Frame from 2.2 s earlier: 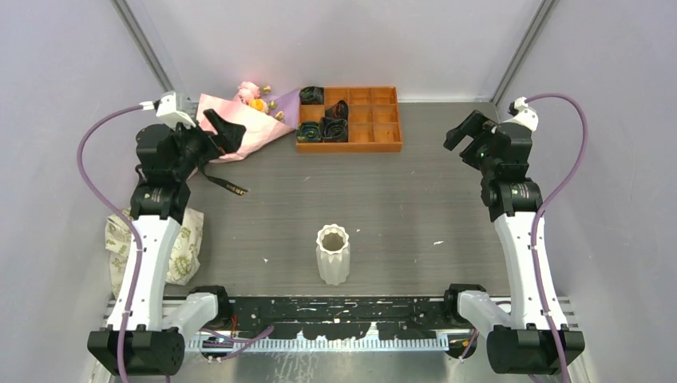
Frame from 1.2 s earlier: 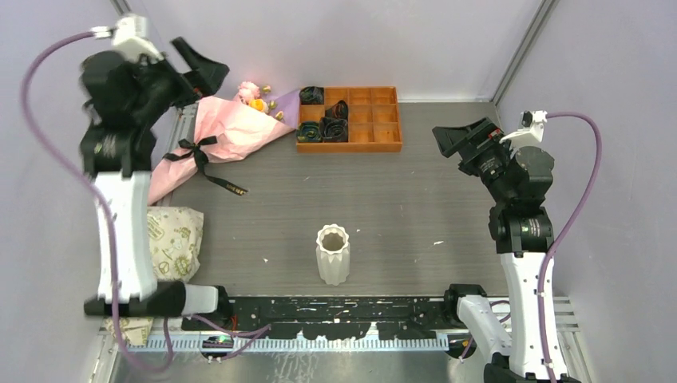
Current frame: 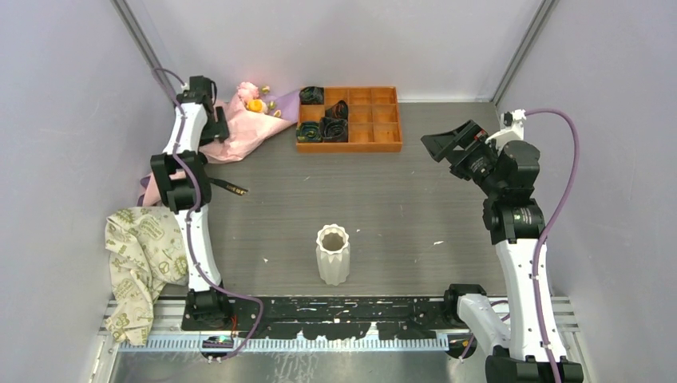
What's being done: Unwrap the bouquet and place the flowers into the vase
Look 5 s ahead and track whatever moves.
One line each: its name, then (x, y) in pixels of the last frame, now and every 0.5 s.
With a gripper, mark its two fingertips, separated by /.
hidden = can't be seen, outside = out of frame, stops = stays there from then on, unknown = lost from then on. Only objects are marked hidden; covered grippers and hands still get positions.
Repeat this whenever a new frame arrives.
pink paper-wrapped bouquet: (228, 137) (236, 137) (242, 135) (252, 144) (286, 205) stops
black ribbon: (205, 165) (224, 170) (240, 168) (250, 150) (289, 215) (296, 220) stops
robot's left gripper: (191, 145)/(219, 141) (210, 163)/(221, 160) (239, 161)/(240, 160) (258, 131)/(259, 131) (299, 202)/(305, 201) (296, 175)/(324, 169) (238, 155)/(270, 143) (219, 176)/(253, 163) (219, 180)/(253, 169) stops
robot's right gripper: (425, 138)/(445, 151) (423, 140)/(443, 154) (424, 140)/(444, 154) (423, 143)/(443, 156) (419, 157)/(439, 169) (412, 171)/(433, 180) (332, 170)/(366, 164) (316, 236)/(350, 213) (327, 235)/(362, 216) (331, 240)/(363, 223) (328, 231)/(340, 226)

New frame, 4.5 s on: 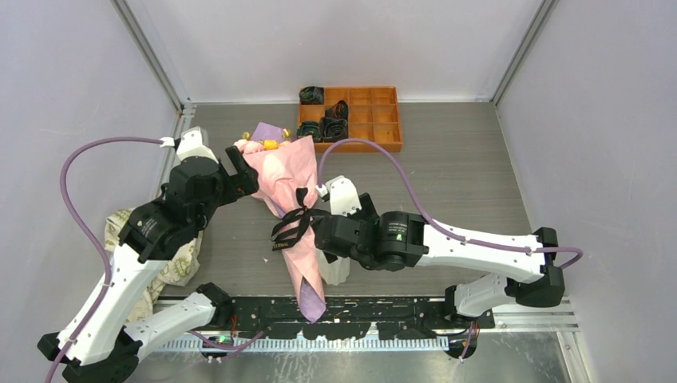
white ribbed vase: (333, 254) (331, 255) (344, 238) (361, 218) (386, 191) (395, 174) stops
robot's left gripper: (221, 182)/(255, 171) (222, 184)/(256, 173) (229, 185)/(263, 175) (237, 185)/(270, 176) (249, 188)/(281, 179) (257, 190)/(288, 182) (260, 190)/(291, 183) (260, 192)/(291, 185) (223, 200)/(252, 184) (197, 209)/(224, 189) (197, 209)/(226, 189)
robot's right gripper: (330, 240)/(361, 224) (328, 231)/(339, 227) (334, 227)/(340, 226) (367, 197)/(373, 197) (398, 169)/(404, 170) (406, 151)/(412, 153) (400, 153)/(412, 156) (394, 148)/(415, 152) (326, 203)/(343, 197) (297, 231)/(310, 226) (290, 235)/(299, 231)

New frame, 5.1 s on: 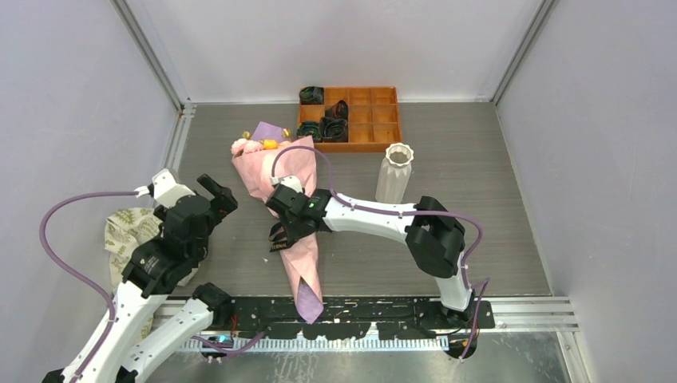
pink paper-wrapped bouquet: (289, 207) (289, 207) (289, 207) (289, 207) (289, 207) (308, 210) (318, 210) (322, 201) (317, 203) (312, 205) (309, 207)
black ribbon: (294, 227) (294, 233) (295, 236) (295, 236) (298, 233) (324, 229) (336, 227) (358, 202) (360, 237) (359, 241) (358, 242)
robot's left gripper: (199, 208)/(228, 188) (208, 207)/(237, 189) (213, 206)/(241, 188) (216, 206)/(245, 189) (233, 202)/(262, 188) (259, 199)/(287, 188) (278, 204)/(303, 193) (283, 198)/(307, 187) (275, 198)/(298, 185) (250, 202)/(274, 187) (280, 212)/(302, 202)
robot's right gripper: (291, 235)/(299, 232) (298, 245)/(309, 241) (302, 245)/(313, 240) (305, 250)/(313, 247) (317, 238)/(318, 237) (336, 210)/(337, 210) (345, 203)/(345, 203) (401, 166)/(402, 166) (407, 184)/(426, 183) (345, 224)/(356, 220) (342, 208)/(356, 205)

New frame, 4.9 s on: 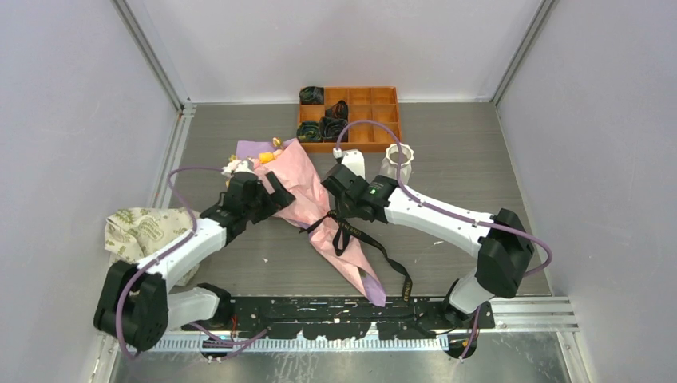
pink paper-wrapped bouquet: (309, 207) (307, 208) (300, 213) (289, 220) stops
black ribbon: (358, 242) (358, 242) (349, 250) (334, 262) (331, 264) (331, 264) (331, 264) (331, 264) (331, 265) (330, 266) (333, 255)
robot's left gripper: (271, 209)/(293, 197) (293, 234)/(314, 225) (282, 241)/(304, 231) (276, 245)/(298, 234) stops
robot's right gripper: (343, 208)/(356, 206) (344, 206)/(358, 204) (317, 240)/(328, 236) (320, 238)/(333, 233) (316, 248)/(324, 246) (323, 244)/(323, 244) (324, 229)/(338, 227) (311, 248)/(331, 248) (305, 248)/(319, 250) (314, 247)/(315, 247) (337, 223)/(338, 223)

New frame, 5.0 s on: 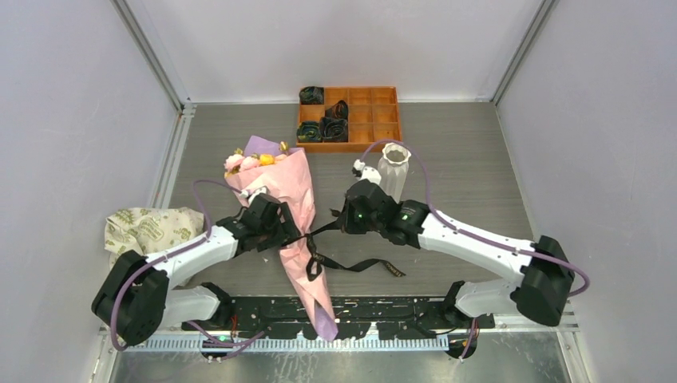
pink paper-wrapped bouquet: (288, 220) (295, 210) (298, 204) (294, 209) stops
black ribbon: (333, 254) (347, 225) (368, 221) (380, 240) (383, 248) stops
robot's left gripper: (275, 242)/(297, 233) (285, 229)/(307, 220) (294, 219)/(314, 210) (280, 234)/(305, 226) (285, 238)/(306, 231) (288, 236)/(305, 233) (294, 234)/(309, 230) (291, 228)/(292, 228) (285, 227)/(285, 227) (288, 224)/(300, 226) (302, 210)/(310, 214)
robot's right gripper: (339, 222)/(339, 222) (392, 193)/(392, 193) (447, 192)/(448, 193) (431, 193)/(452, 197) (392, 204)/(412, 205) (375, 208)/(394, 209) (360, 214)/(376, 214) (346, 218)/(363, 217) (326, 222)/(340, 220) (333, 219)/(348, 217) (339, 214)/(353, 214)

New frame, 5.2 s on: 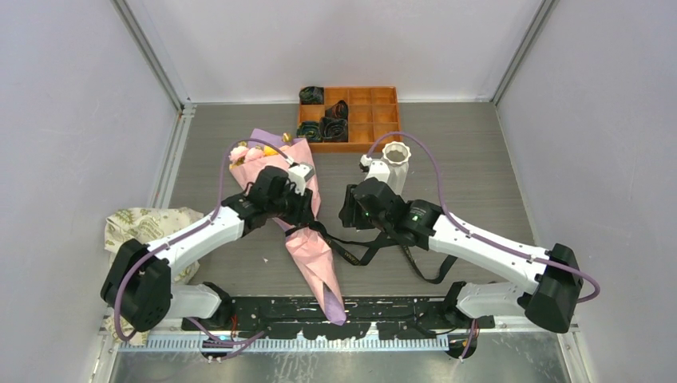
robot's left gripper: (306, 213)/(314, 218) (305, 220)/(313, 224) (298, 221)/(307, 224) (297, 232)/(305, 235) (295, 229)/(302, 231) (300, 221)/(310, 224) (300, 232)/(310, 236) (300, 227)/(309, 231) (300, 231)/(309, 234) (294, 221)/(297, 222) (278, 208)/(284, 209)
robot's right gripper: (341, 214)/(355, 214) (346, 212)/(361, 211) (352, 216)/(366, 215) (352, 216)/(367, 216) (352, 216)/(366, 216) (348, 219)/(362, 218) (348, 219)/(362, 218) (346, 219)/(360, 218) (342, 221)/(356, 220) (338, 224)/(352, 223) (315, 224)/(329, 222)

